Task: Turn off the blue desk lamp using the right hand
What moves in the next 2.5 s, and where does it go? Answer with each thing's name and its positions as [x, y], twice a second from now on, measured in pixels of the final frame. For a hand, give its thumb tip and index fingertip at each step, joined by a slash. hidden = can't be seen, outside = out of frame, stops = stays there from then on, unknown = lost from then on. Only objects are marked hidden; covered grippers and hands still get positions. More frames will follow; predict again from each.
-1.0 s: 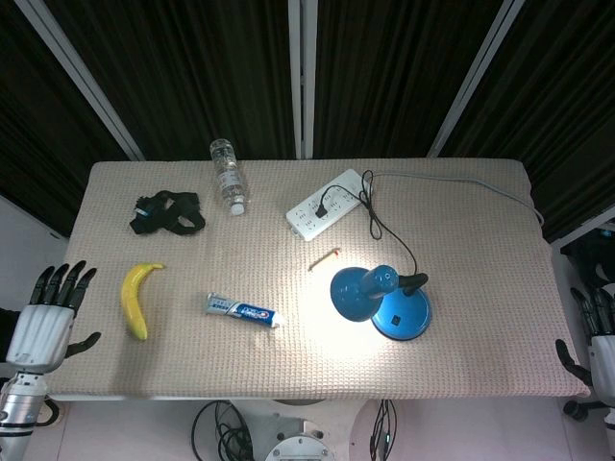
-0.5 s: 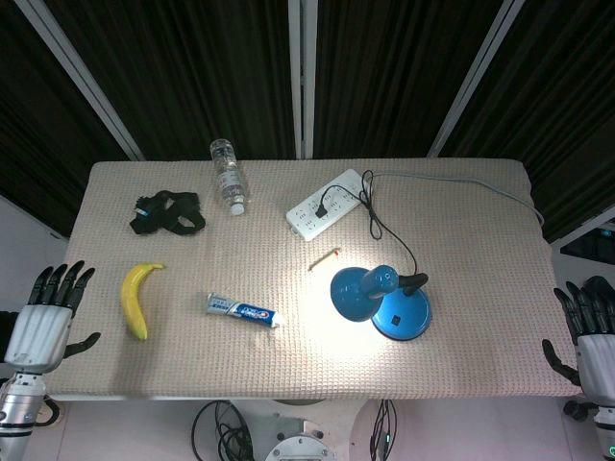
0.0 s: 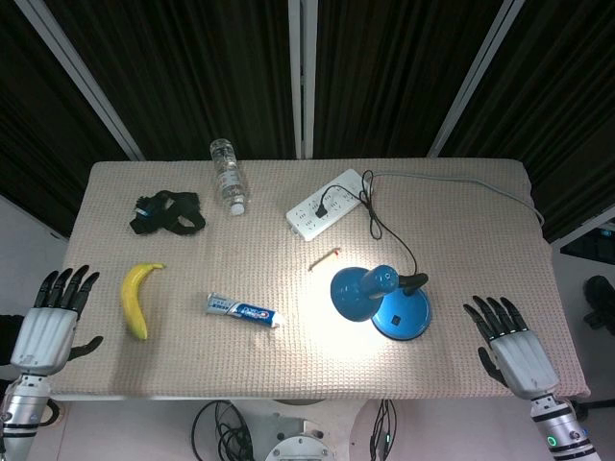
right robot hand: [480, 349]/[465, 306] [430, 351]/[409, 315] [420, 351]/[399, 316] [413, 352]/[392, 318] [418, 350]/[399, 316] [454, 349]/[439, 309]

